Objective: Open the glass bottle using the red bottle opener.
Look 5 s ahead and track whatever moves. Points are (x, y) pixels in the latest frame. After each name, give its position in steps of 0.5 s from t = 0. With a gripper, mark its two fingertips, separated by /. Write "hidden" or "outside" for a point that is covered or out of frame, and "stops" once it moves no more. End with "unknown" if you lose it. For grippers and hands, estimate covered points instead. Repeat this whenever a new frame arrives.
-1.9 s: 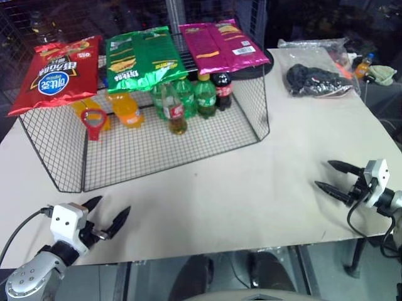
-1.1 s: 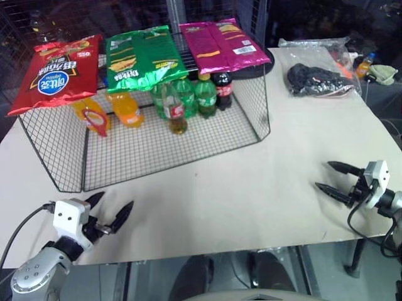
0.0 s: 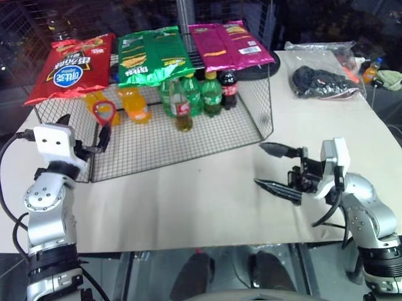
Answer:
red bottle opener: (104, 115) (111, 110) (94, 111) (93, 112) (95, 110) (99, 114) (127, 118) (171, 128) (191, 139) (211, 151) (220, 152)
glass bottle with red label: (180, 107) (183, 105) (171, 105) stops
metal bottle cap: (173, 80) (177, 78) (164, 77) stops
left gripper: (70, 114)/(109, 120) (77, 106)/(112, 114) (95, 117)/(130, 124) (90, 110)/(122, 115) (99, 108)/(115, 109) (104, 110)/(112, 110) (134, 115)/(140, 115) (182, 128)/(187, 130) (203, 142)/(208, 144) (223, 155)/(228, 158) (211, 151)/(219, 161)
right gripper: (259, 145)/(254, 180) (258, 146)/(252, 181) (259, 144)/(252, 178) (258, 140)/(251, 174) (258, 140)/(250, 173) (257, 138)/(249, 171) (256, 136)/(246, 168) (247, 145)/(235, 169) (236, 156)/(228, 173) (224, 167)/(221, 176) (226, 167)/(223, 173)

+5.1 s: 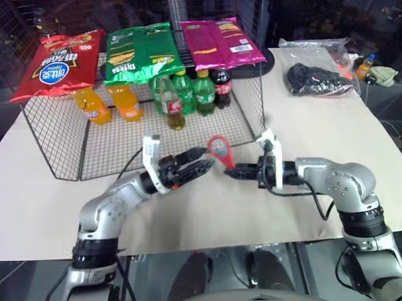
red bottle opener: (222, 151) (240, 138) (247, 127) (254, 117) (254, 120) (263, 112) (268, 107) (268, 107) (267, 107) (266, 108) (258, 110)
glass bottle with red label: (171, 105) (171, 105) (171, 105) (171, 105) (174, 105) (207, 132) (213, 149) (210, 150) (212, 150) stops
metal bottle cap: (164, 77) (164, 77) (164, 77) (164, 77) (168, 77) (204, 105) (212, 125) (207, 126) (210, 124) (214, 123) (215, 122)
left gripper: (207, 149)/(215, 161) (191, 134)/(204, 144) (179, 117)/(196, 123) (166, 100)/(188, 103) (168, 100)/(187, 102) (202, 127)/(222, 139) (207, 140)/(228, 156) (201, 125)/(225, 145) (204, 125)/(224, 141) (207, 125)/(223, 136) (209, 125)/(222, 133)
right gripper: (227, 167)/(224, 172) (244, 153)/(241, 157) (250, 141)/(247, 146) (257, 129)/(254, 134) (257, 130)/(254, 135) (264, 120)/(261, 126) (268, 115)/(265, 121) (268, 115)/(265, 121) (268, 116)/(265, 121) (267, 116)/(264, 122) (260, 117)/(257, 122)

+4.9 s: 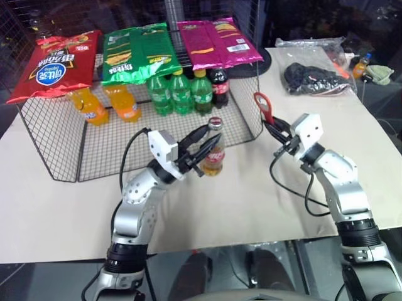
red bottle opener: (264, 107) (233, 122) (222, 124) (218, 125) (220, 123) (219, 118) (222, 112) (223, 120) (229, 120) (244, 140) (250, 157)
metal bottle cap: (215, 122) (213, 123) (211, 124) (210, 125) (211, 124) (211, 124) (201, 134) (201, 134) (209, 176) (211, 187) (211, 187)
left gripper: (209, 125)/(222, 133) (208, 126)/(221, 134) (205, 127)/(218, 134) (204, 127)/(217, 134) (205, 126)/(218, 134) (206, 126)/(220, 133) (207, 125)/(220, 133) (207, 125)/(220, 134) (204, 128)/(224, 142) (198, 142)/(217, 159) (172, 167)/(189, 182)
right gripper: (266, 115)/(263, 120) (240, 124)/(237, 129) (232, 123)/(230, 130) (230, 122)/(228, 130) (232, 117)/(232, 125) (232, 107)/(234, 117) (234, 104)/(234, 114) (228, 128)/(225, 135) (231, 132)/(227, 138) (248, 151)/(245, 156) (271, 166)/(260, 179)

